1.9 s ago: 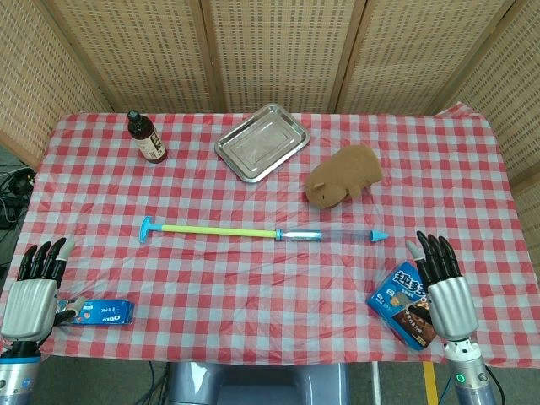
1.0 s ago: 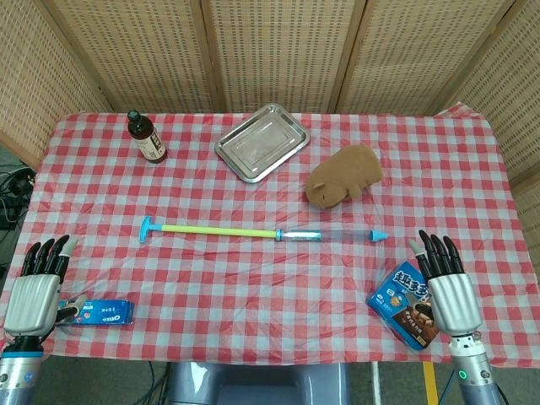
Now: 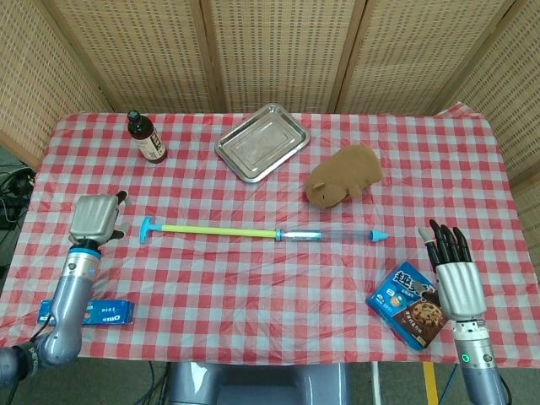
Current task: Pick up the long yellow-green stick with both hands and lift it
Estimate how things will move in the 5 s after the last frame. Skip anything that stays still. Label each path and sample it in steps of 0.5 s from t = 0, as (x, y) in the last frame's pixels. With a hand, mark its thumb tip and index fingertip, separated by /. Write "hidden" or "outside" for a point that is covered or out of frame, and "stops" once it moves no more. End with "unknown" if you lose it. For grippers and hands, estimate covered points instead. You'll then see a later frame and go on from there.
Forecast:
yellow-green stick water pump with blue ends: (264, 233) (264, 233) (264, 233) (264, 233) (265, 234) (268, 234) (270, 229) (273, 214) stops
left robot hand: (127, 224)/(127, 201) (142, 234)/(144, 209) (154, 240)/(160, 215) (162, 240)/(167, 218) (165, 239)/(170, 221) (167, 238)/(171, 220) (166, 229)/(169, 212) (166, 217)/(167, 203) (162, 208)/(163, 195) stops
right robot hand: (413, 283)/(420, 228) (417, 282)/(424, 227) (420, 281)/(428, 226) (421, 280)/(431, 225) (421, 280)/(430, 225) (420, 281)/(428, 226) (413, 280)/(420, 225) (398, 267)/(397, 216) (381, 251)/(381, 208) (388, 244)/(387, 211) (396, 239)/(397, 212)

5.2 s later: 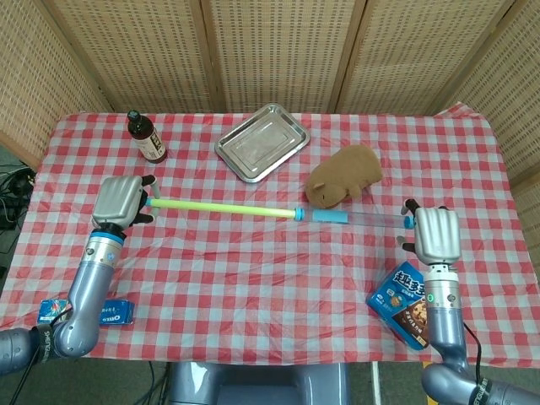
yellow-green stick water pump with blue ends: (274, 212) (275, 216) (275, 214) (275, 216) (276, 220) (278, 225) (275, 228) (273, 231) (273, 233) (272, 232) (271, 226)
left robot hand: (157, 209)/(158, 197) (157, 211)/(158, 198) (157, 210)/(157, 197) (159, 213)/(161, 200) (176, 221)/(178, 208) (199, 227)/(200, 214) (211, 229)/(212, 218) (217, 232)/(219, 220) (222, 234)/(224, 222) (222, 235)/(225, 223) (212, 233)/(215, 211)
right robot hand: (399, 237)/(402, 212) (403, 239)/(406, 213) (403, 234)/(408, 218) (399, 232)/(403, 218) (385, 232)/(387, 217) (366, 236)/(367, 222) (349, 241)/(350, 227) (340, 245)/(339, 230) (334, 246)/(332, 232) (332, 247)/(327, 225) (340, 251)/(331, 210)

